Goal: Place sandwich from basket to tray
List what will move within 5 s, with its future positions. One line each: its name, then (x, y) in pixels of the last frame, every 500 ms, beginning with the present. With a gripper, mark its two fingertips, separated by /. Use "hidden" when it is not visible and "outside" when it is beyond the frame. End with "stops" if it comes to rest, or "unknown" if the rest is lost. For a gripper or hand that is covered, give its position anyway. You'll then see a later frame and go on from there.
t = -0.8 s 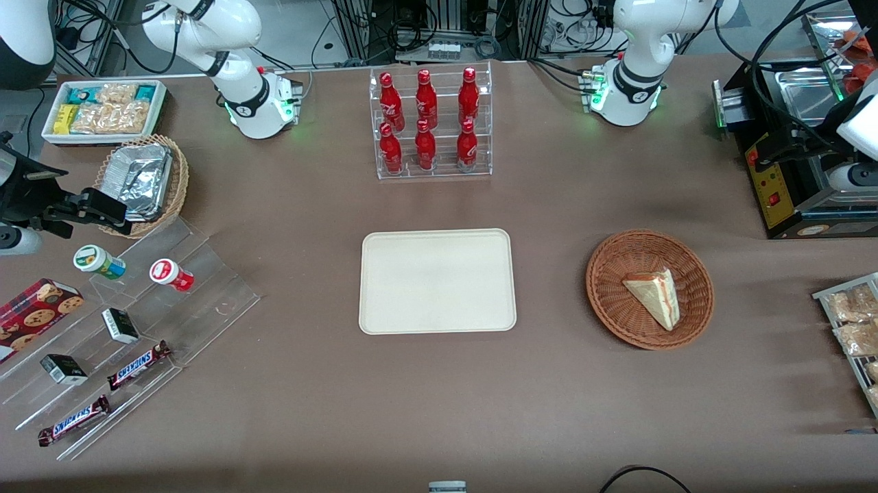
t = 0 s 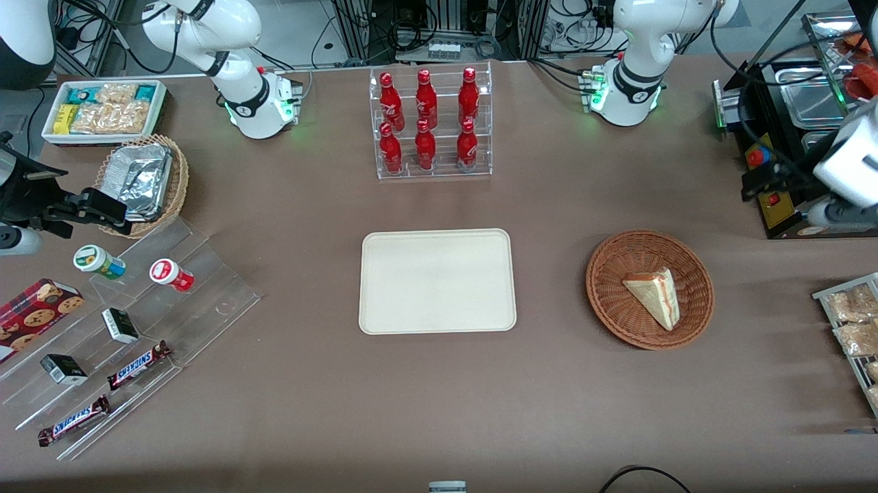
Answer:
triangular sandwich: (656, 296) (656, 296) (656, 296) (656, 296) (656, 296) (656, 296) (656, 296) (656, 296) (650, 293) (579, 296) (508, 300)
gripper: (745, 196)/(803, 196) (723, 256)/(774, 255) (710, 289)/(756, 278) (702, 299)/(743, 281) (678, 310)/(711, 288) (664, 290)/(691, 268) (660, 295)/(685, 272) (640, 296)/(660, 277) (649, 285)/(658, 277) (593, 254)/(600, 251) (476, 263)/(484, 262)

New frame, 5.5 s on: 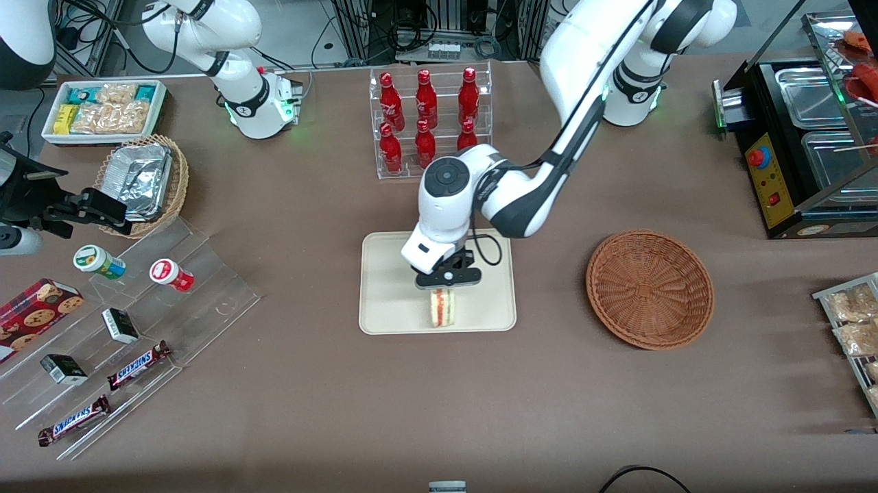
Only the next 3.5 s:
triangular sandwich: (440, 303) (434, 299) (428, 295) stops
gripper: (437, 279)/(444, 278) (424, 275)/(431, 274) (420, 272)/(442, 271) (441, 262)/(483, 252) (535, 248)/(582, 227) (676, 225)/(728, 207) (700, 223)/(752, 204) (749, 198)/(803, 186)

